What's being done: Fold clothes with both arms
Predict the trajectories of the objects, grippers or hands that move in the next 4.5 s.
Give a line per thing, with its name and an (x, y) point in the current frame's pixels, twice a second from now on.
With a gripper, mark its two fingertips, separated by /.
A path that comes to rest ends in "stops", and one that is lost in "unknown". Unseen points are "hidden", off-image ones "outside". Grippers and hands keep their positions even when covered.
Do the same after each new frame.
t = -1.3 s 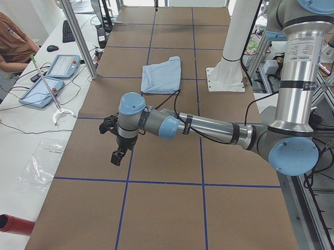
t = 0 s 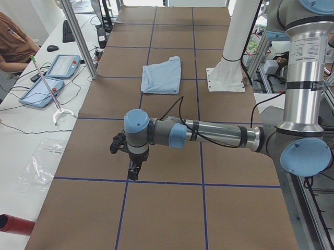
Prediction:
robot's left gripper: (136, 178)/(144, 161) (138, 182)/(147, 165) (139, 183)/(147, 166) stops
robot's right gripper: (165, 6)/(165, 2) (167, 1)/outside (169, 0)/outside (167, 3)/outside stops

